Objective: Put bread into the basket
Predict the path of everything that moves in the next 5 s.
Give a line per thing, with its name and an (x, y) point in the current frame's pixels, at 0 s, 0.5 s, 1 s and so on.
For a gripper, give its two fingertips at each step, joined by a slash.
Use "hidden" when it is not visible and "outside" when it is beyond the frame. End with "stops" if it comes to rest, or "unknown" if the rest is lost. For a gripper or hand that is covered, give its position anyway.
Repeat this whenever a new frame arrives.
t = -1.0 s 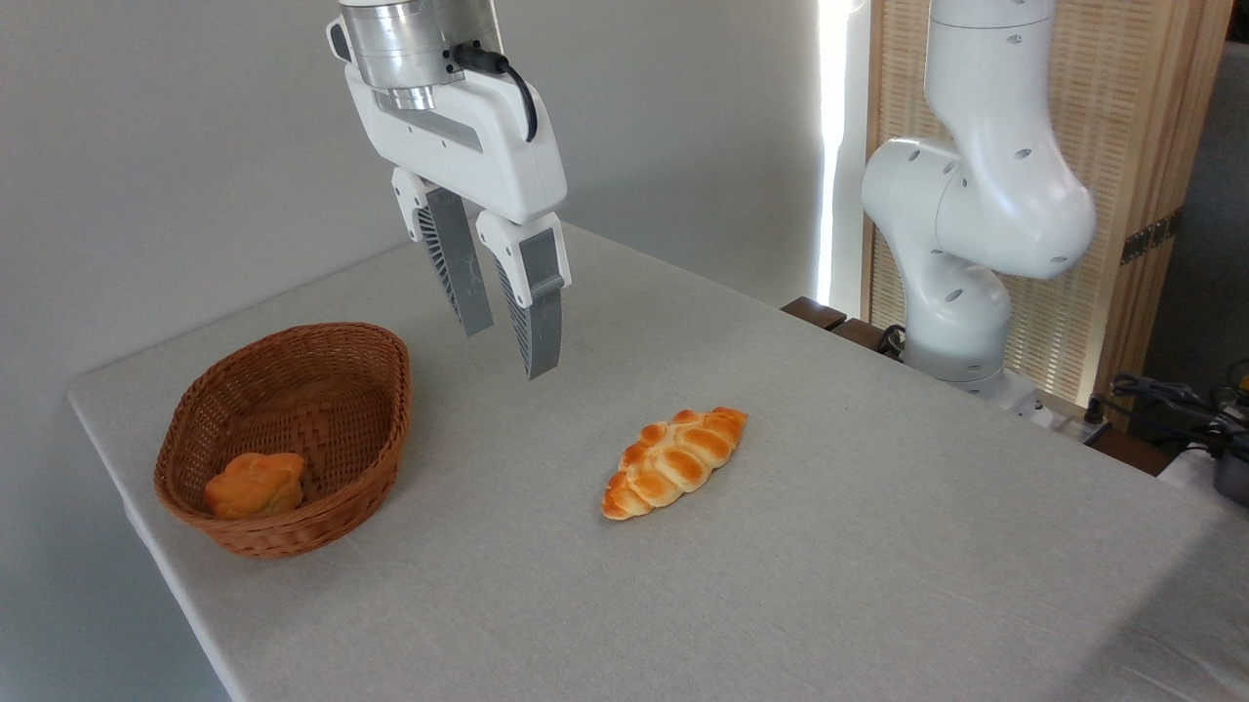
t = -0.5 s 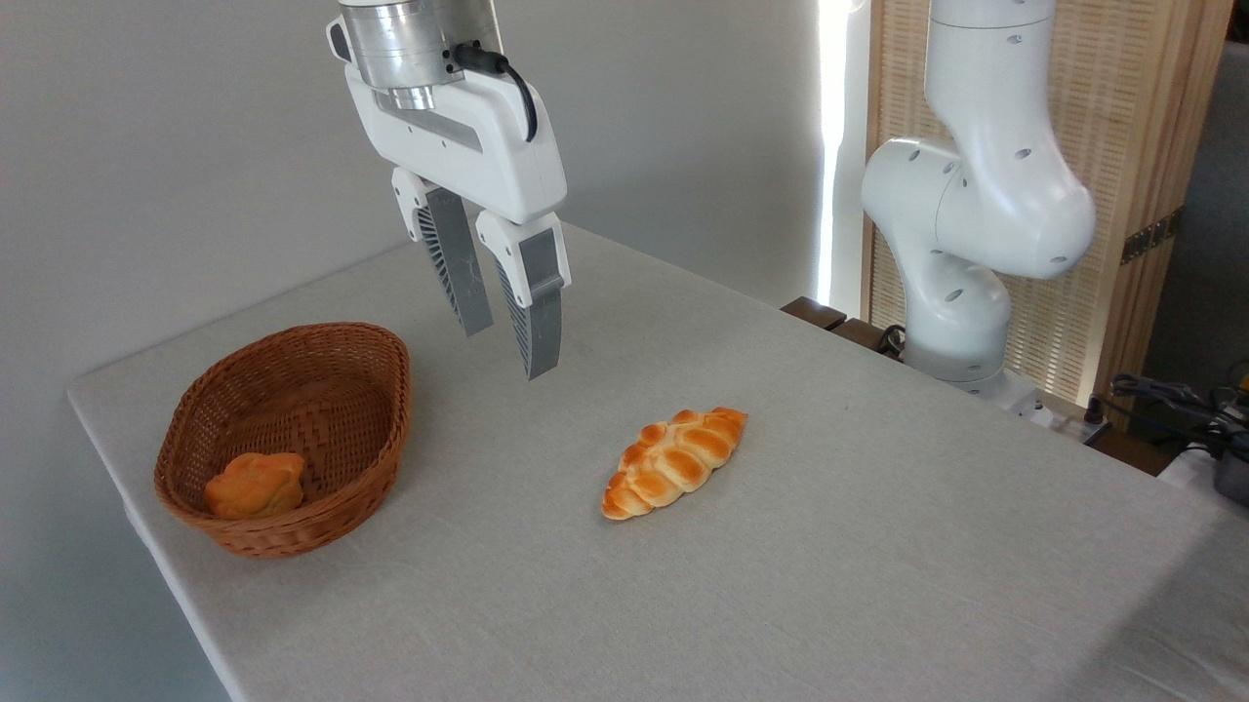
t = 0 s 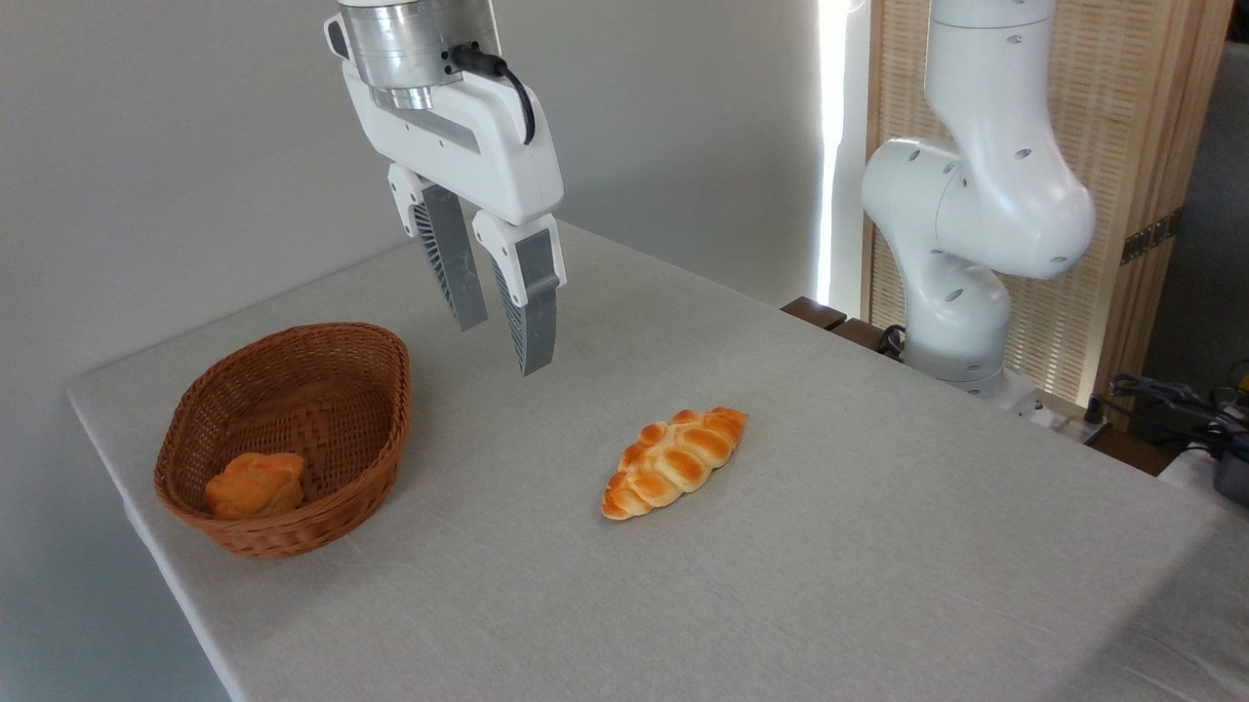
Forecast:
braided bread loaf: (671, 460) (671, 460) (671, 460) (671, 460) (671, 460) (671, 460) (665, 458) (577, 413) (391, 370) (288, 397) (287, 403)
white gripper with gray fingers: (474, 324)/(537, 369) (520, 351)/(580, 395) (565, 378)/(623, 422) (611, 406)/(665, 449) (636, 423)/(687, 461) (659, 438)/(703, 471) (661, 437)/(691, 465) (575, 389)/(601, 416) (389, 345)/(418, 372) (279, 371)/(318, 397) (275, 366)/(323, 397)

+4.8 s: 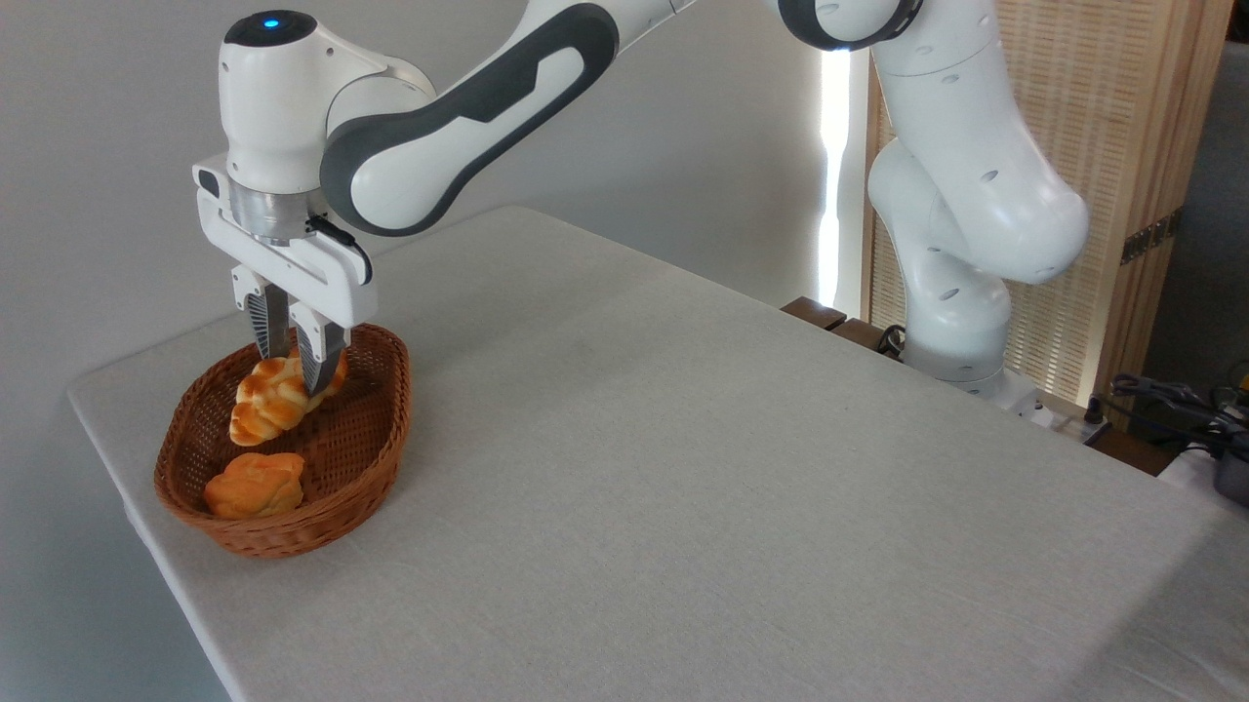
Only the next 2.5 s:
braided bread loaf: (285, 392) (291, 419) stops
white gripper with gray fingers: (275, 367)/(316, 394) (275, 365)/(334, 402) (343, 341)/(397, 380) (413, 326)/(466, 367) (451, 337)/(512, 385) (477, 338)/(541, 383)

